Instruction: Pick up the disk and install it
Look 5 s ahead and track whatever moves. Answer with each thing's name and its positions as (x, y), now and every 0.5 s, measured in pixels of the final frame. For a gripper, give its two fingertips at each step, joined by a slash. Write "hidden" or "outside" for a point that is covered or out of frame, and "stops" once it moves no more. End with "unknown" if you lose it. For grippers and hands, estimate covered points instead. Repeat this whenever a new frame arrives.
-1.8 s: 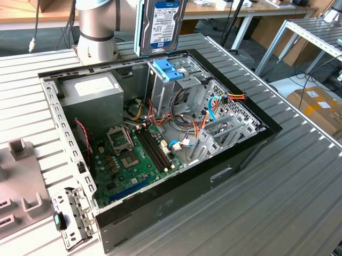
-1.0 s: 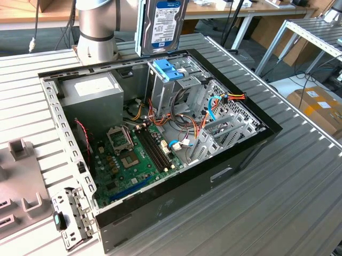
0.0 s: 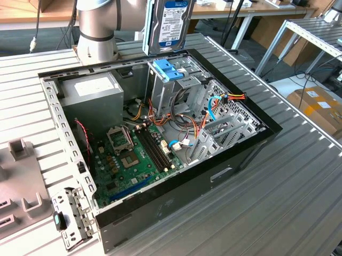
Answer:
hard disk in blue caddy: (170, 21) (172, 21) (173, 21) (174, 22) (175, 23) (177, 24) (180, 26) stops
gripper: outside/(178, 0) outside/(181, 0) outside outside/(181, 0) outside/(183, 1) outside/(188, 5) (183, 0)/(190, 6) stops

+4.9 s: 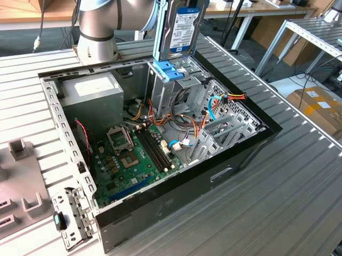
hard disk in blue caddy: (182, 26) (183, 28) (185, 29) (186, 29) (187, 29) (187, 30) (188, 30) (189, 30) (189, 31) (189, 31) (191, 33)
gripper: (184, 1)/(191, 6) (185, 2)/(193, 7) (188, 4)/(195, 9) (188, 4)/(196, 9) (189, 4)/(197, 9) (190, 4)/(197, 10) (191, 5)/(199, 11) (191, 5)/(199, 11) (191, 5)/(199, 11) stops

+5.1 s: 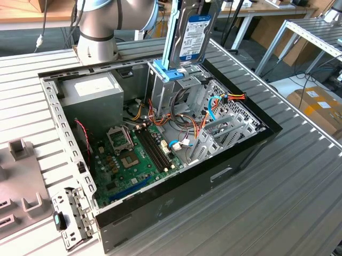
hard disk in blue caddy: (192, 34) (198, 38) (203, 41) (205, 42) (210, 42) (214, 43) (217, 44) (218, 45) (219, 46) (221, 47) (222, 48)
gripper: (194, 7)/(202, 13) (200, 12)/(208, 18) (206, 16)/(214, 23) (209, 17)/(218, 23) (213, 17)/(221, 23) (220, 19)/(229, 25) (225, 22)/(234, 29) (226, 23)/(235, 30) stops

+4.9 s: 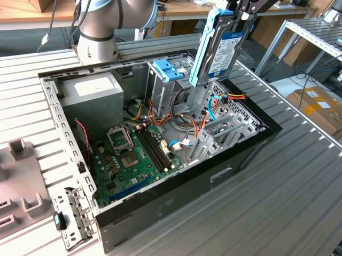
hard disk in blue caddy: (221, 47) (224, 50) (229, 54) (234, 58) (237, 61) (239, 63) (240, 64) stops
gripper: (227, 24)/(237, 30) (228, 24)/(238, 31) (237, 31)/(247, 38) (243, 35)/(253, 43) (246, 37)/(256, 45) (247, 38)/(257, 46) (247, 38)/(257, 46) (250, 40)/(260, 48) stops

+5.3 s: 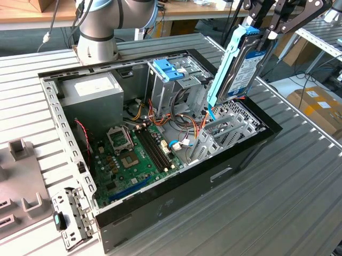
hard disk in blue caddy: (242, 65) (242, 67) (241, 70) (238, 76) (237, 78) (237, 80) (237, 84) (238, 87) (238, 90) (238, 93) (238, 94)
gripper: (251, 41)/(261, 49) (251, 41)/(262, 49) (251, 46)/(262, 54) (249, 50)/(260, 58) (247, 55)/(257, 63) (247, 56)/(257, 63) (246, 59)/(256, 66) (249, 63)/(259, 71) (250, 69)/(260, 77) stops

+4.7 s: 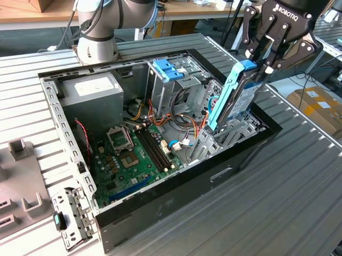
hard disk in blue caddy: (238, 94) (238, 94) (237, 95) (236, 96) (236, 97) (235, 98) (235, 99) (234, 101) (231, 105) (229, 109) (227, 113)
gripper: (249, 71)/(259, 79) (249, 71)/(259, 79) (248, 72)/(258, 80) (248, 74)/(257, 82) (247, 75)/(257, 83) (246, 76)/(256, 84) (247, 76)/(256, 84) (245, 80)/(254, 88) (242, 84)/(251, 92) (239, 90)/(248, 98) (237, 93)/(246, 101)

